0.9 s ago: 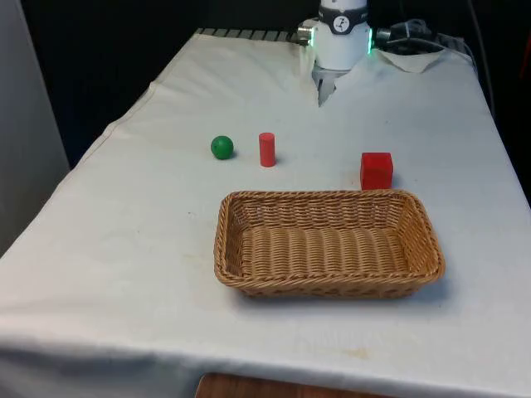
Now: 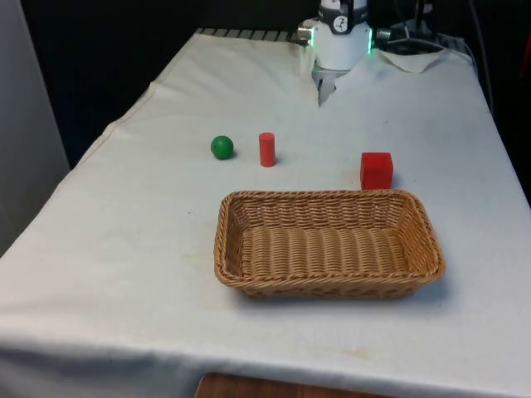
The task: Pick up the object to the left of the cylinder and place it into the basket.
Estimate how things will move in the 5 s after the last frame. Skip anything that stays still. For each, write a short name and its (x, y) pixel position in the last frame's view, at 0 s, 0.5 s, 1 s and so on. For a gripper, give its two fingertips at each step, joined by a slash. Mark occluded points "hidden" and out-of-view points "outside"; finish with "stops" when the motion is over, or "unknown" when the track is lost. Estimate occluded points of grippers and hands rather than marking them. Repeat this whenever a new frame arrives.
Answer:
red cube: (377, 172) (377, 172) (377, 172) (377, 172) (377, 172) (377, 172) (368, 171) (368, 170) (363, 158) (353, 153) (345, 170)
black two-finger gripper: (349, 27)/(417, 29) (350, 61)/(414, 63) (350, 92)/(411, 94) (349, 117)/(407, 120) (346, 140)/(402, 145) (343, 161)/(396, 167) (351, 174)/(385, 179) (349, 173)/(384, 178) (343, 163)/(379, 169) (332, 158)/(370, 164) (323, 173)/(363, 181)

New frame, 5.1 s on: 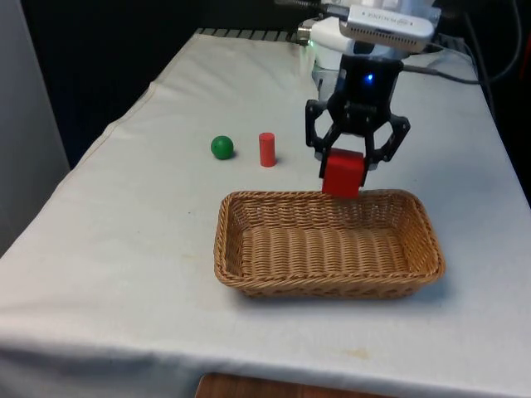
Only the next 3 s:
red cube: (344, 173) (336, 216) (331, 244) (329, 248) stops
black two-finger gripper: (321, 177)/(362, 185) (312, 219)/(353, 229) (309, 247)/(350, 258) (296, 242)/(363, 256) (297, 215)/(366, 229) (298, 188)/(368, 201) (299, 161)/(370, 173)

